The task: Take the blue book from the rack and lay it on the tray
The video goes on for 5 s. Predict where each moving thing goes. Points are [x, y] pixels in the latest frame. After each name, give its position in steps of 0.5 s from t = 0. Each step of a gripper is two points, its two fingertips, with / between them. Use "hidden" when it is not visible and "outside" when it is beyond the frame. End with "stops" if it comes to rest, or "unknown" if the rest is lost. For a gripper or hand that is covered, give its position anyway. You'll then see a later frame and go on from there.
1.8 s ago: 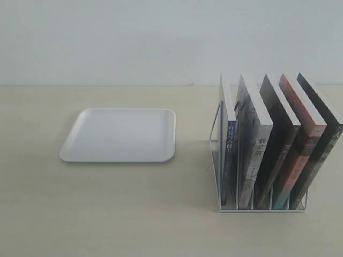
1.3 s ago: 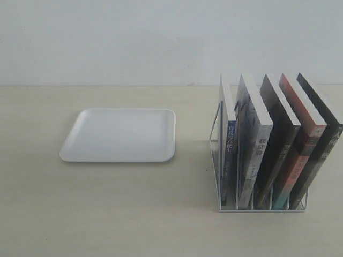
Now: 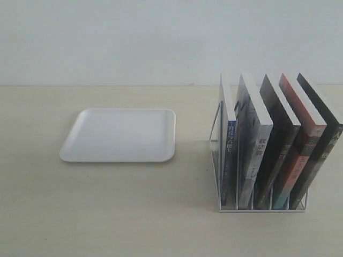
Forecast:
black book with white lettering: [308, 139] [308, 139] [308, 139] [308, 139] [308, 139] [308, 139] [308, 139] [308, 139] [314, 115] [320, 81] [319, 88]
robot's right gripper: outside outside outside outside [319, 64]/outside [315, 91]/[342, 90] [316, 112]/outside [307, 118]/[334, 120] [315, 122]/[323, 122] [331, 59]/[339, 60] [331, 59]/[339, 60]

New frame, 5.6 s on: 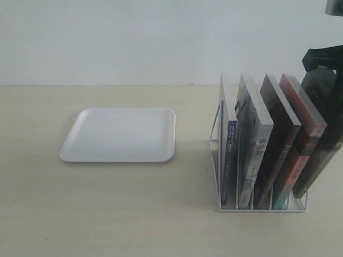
black book with white lettering: [317, 126] [311, 136] [308, 137] stops
thin dark brown book: [273, 139] [273, 139] [273, 139] [273, 139] [273, 139] [273, 139] [274, 139] [274, 139] [276, 103] [277, 80] [276, 107]
robot's right gripper: [331, 106]/[339, 107] [322, 116]/[329, 117] [314, 112]/[333, 113] [318, 57]/[342, 59] [269, 60]/[294, 63] [264, 81]/[289, 83] [272, 112]/[297, 114] [276, 122]/[284, 122] [276, 96]/[284, 97] [283, 64]/[291, 65] [279, 95]/[287, 96]

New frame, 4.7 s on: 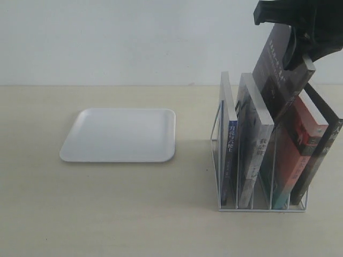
blue book: [228, 139] [228, 139] [228, 139] [228, 139] [228, 139] [228, 139] [228, 139] [228, 139] [229, 139] [229, 139] [229, 126]
thin dark brown book: [277, 80] [275, 124] [274, 133] [273, 139] [273, 139] [273, 139] [273, 139] [273, 139] [273, 139] [273, 139] [269, 139]
robot's right gripper: [283, 64]/[291, 65] [278, 104]/[285, 104] [261, 104]/[282, 105] [247, 48]/[247, 48] [232, 59]/[232, 59] [205, 86]/[226, 87] [206, 87]/[228, 88] [220, 109]/[241, 108] [217, 111]/[238, 111] [216, 129]/[232, 129] [220, 122]/[227, 122]

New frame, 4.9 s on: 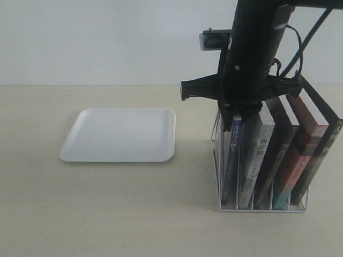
blue book: [230, 139] [228, 74] [234, 64] [225, 33] [96, 52] [128, 64] [139, 80] [145, 97] [149, 101] [152, 95] [161, 93]
black book with white lettering: [307, 137] [294, 136] [296, 136] [303, 136] stops
thin dark brown book: [273, 139] [254, 139] [255, 139] [259, 139] stops
grey and white book: [252, 139] [240, 140] [241, 140] [245, 140] stops
red and teal book: [294, 140] [279, 139] [280, 139] [289, 139] stops
robot's right gripper: [220, 129]/[228, 129] [226, 57]/[234, 57] [236, 42]/[245, 43] outside [44, 33]/[56, 36] [123, 33]/[131, 30] [128, 76]/[134, 73] [130, 84]/[136, 81] [138, 86]/[144, 85] [136, 78]/[142, 77] [153, 75]/[160, 73]

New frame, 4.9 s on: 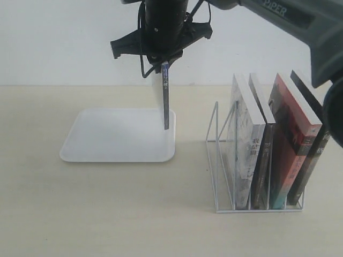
blue book: [161, 90] [160, 101] [147, 110] [126, 120] [104, 130] stops
robot's right gripper: [154, 70]/[160, 69] [153, 81]/[160, 79] [134, 85]/[152, 82] [102, 81]/[122, 79] [118, 90]/[135, 87] [131, 86]/[131, 86] [130, 83]/[130, 83] [124, 77]/[124, 77] [135, 29]/[136, 29] [220, 67]/[221, 67] outside

